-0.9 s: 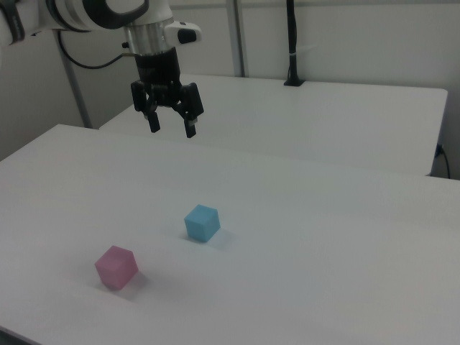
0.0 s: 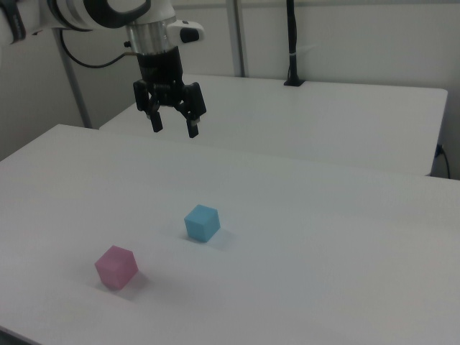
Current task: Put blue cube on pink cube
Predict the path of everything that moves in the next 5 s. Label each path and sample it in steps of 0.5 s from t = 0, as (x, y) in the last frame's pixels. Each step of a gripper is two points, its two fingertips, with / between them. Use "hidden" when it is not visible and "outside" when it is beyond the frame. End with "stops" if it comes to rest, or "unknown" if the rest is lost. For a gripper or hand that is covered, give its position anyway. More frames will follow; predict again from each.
blue cube: (202, 223) (202, 223) (202, 223) (202, 223) (202, 224) (201, 196) (200, 160) (179, 142) (124, 155) (113, 187) (105, 221)
black robot gripper: (158, 130)/(193, 136) (166, 155)/(200, 161) (176, 192)/(208, 199) (182, 209)/(211, 217) (186, 218)/(214, 227) (186, 192)/(213, 200) (185, 157)/(210, 165) (164, 139)/(190, 147) (109, 152)/(136, 161) (97, 184)/(124, 193) (91, 218)/(116, 227)

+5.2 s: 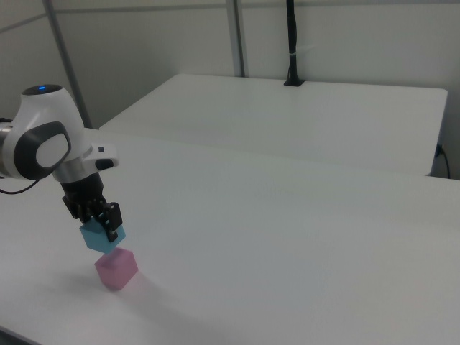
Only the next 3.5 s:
blue cube: (103, 234) (105, 239) (108, 244) (109, 247) stops
black robot gripper: (88, 230)/(113, 239) (91, 235)/(115, 244) (93, 240)/(118, 249) (94, 241)/(122, 252) (90, 227)/(122, 238) (78, 175)/(112, 183) (89, 143)/(124, 149) (122, 132)/(157, 137)

